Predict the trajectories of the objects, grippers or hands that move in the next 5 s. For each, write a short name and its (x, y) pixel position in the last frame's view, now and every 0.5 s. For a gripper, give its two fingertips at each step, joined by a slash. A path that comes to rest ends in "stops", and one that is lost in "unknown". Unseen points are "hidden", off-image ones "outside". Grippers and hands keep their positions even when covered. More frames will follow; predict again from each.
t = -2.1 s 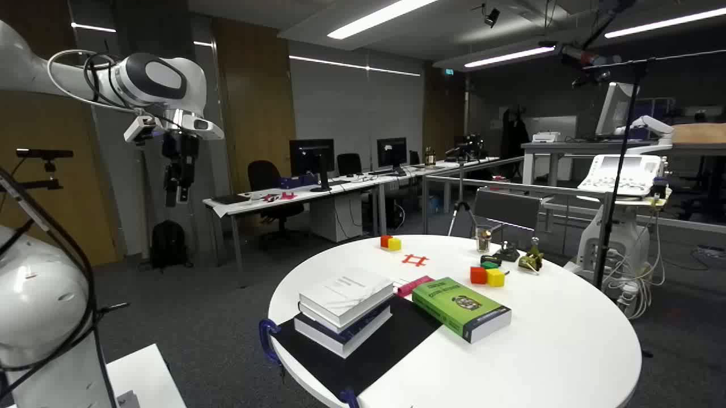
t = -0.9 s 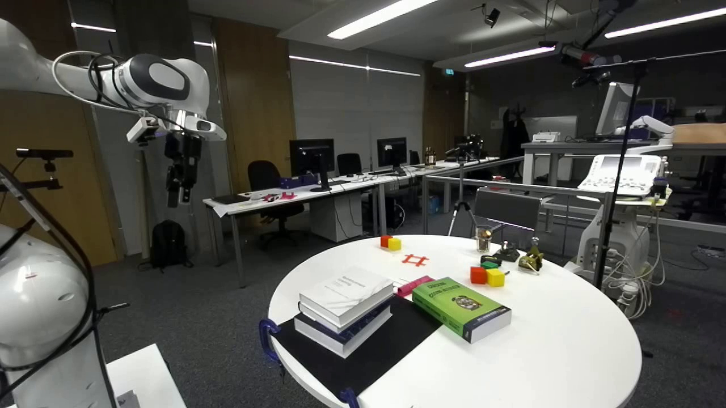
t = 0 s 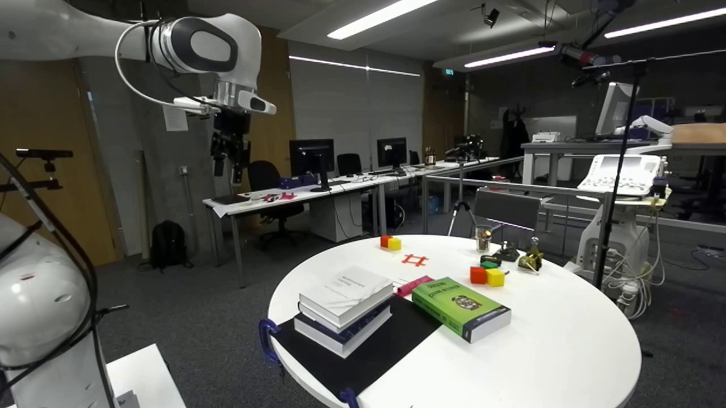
gripper: (238, 185)/(221, 177) (262, 171)/(242, 159) (286, 167)/(267, 149) (307, 165)/(287, 143) (326, 171)/(307, 146) (347, 190)/(331, 162) (363, 214)/(349, 184) (373, 248)/(360, 217) (384, 277)/(372, 244) stops

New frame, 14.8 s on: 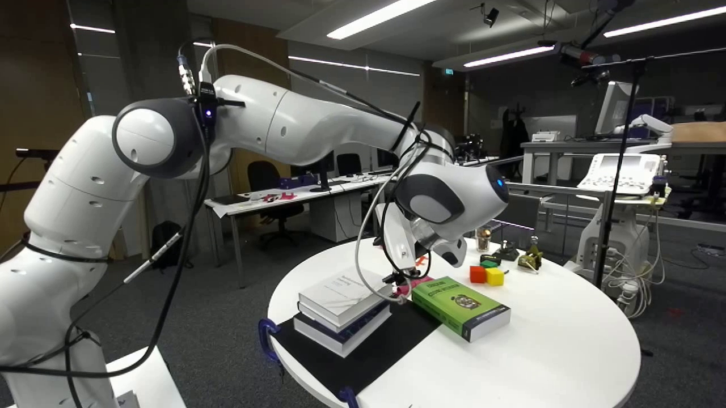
gripper: (385, 282)/(376, 249) (388, 284)/(379, 250) (388, 287)/(378, 254) (388, 287)/(378, 254) (387, 289)/(378, 255) (385, 292)/(376, 257) (391, 290)/(385, 255) (388, 299)/(384, 266) (380, 308)/(378, 276) (381, 320)/(376, 290) (382, 319)/(376, 289)

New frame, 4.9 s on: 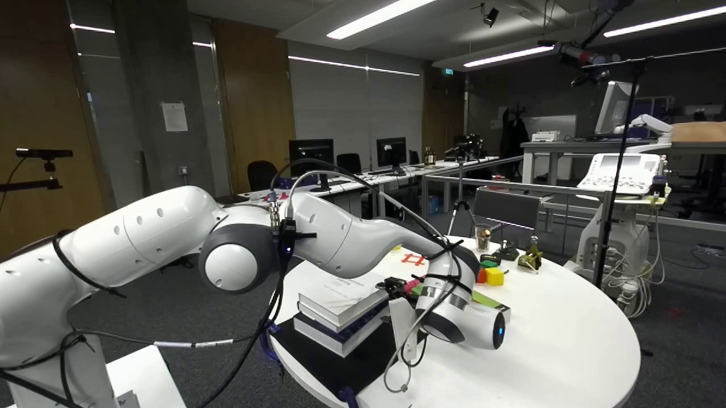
gripper: (382, 319)/(376, 289) (381, 319)/(376, 290) (380, 313)/(376, 284) (379, 310)/(376, 283) (381, 308)/(378, 281) (379, 307)/(376, 281) stops

